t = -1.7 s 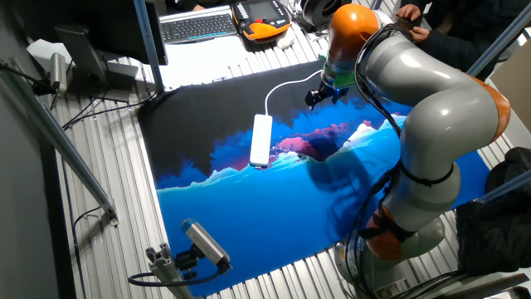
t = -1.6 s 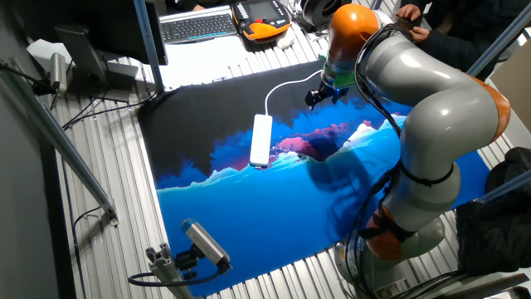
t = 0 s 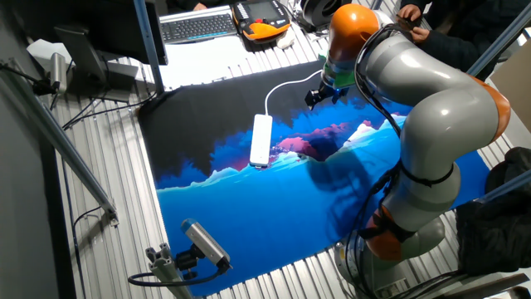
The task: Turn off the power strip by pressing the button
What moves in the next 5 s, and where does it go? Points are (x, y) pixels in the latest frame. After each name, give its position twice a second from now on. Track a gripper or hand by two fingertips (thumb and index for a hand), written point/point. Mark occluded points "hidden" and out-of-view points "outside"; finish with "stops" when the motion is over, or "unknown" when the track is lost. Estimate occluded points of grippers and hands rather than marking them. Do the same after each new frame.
second person's hand: (206, 8)/(198, 10) (198, 9)/(189, 11) (193, 10)/(184, 12) outside outside outside outside outside outside outside outside
gripper: (310, 108)/(331, 102) (310, 108)/(331, 102) (310, 108)/(331, 102) (311, 107)/(329, 104) (315, 108)/(324, 107) (319, 108)/(320, 108) (320, 108)/(320, 108) (319, 107)/(319, 107) (319, 107)/(319, 107) (307, 104)/(309, 104) (291, 105)/(293, 106)

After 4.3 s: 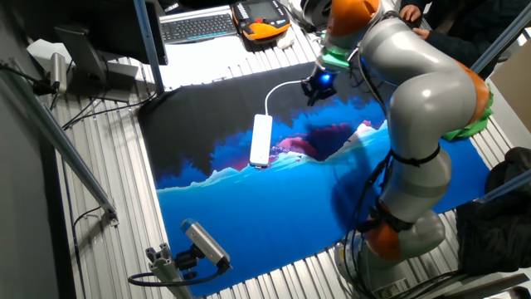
human hand on the left: (412, 20)/(405, 20) (412, 20)/(404, 21) (409, 23)/(399, 28) (377, 51)/(365, 50) (373, 56)/(363, 53) (375, 50)/(368, 49) (379, 46)/(369, 46) (405, 28)/(396, 30) (412, 27)/(403, 29) stops
human hand on the right: (413, 29)/(410, 33) (413, 30)/(409, 34) (421, 37)/(412, 43) (422, 41)/(413, 47) (420, 41)/(411, 45) (420, 41)/(410, 44) (419, 41)/(410, 44) (418, 41)/(410, 44) (417, 41)/(408, 42) (417, 39)/(407, 40) (416, 36)/(407, 38)
gripper: (309, 104)/(312, 105) (294, 105)/(296, 105) (277, 110)/(283, 113) (259, 118)/(270, 123) (251, 123)/(262, 129) (250, 125)/(261, 130) (250, 124)/(260, 130) (250, 125)/(260, 131) (249, 126)/(259, 132) (250, 124)/(261, 129) (262, 120)/(271, 123)

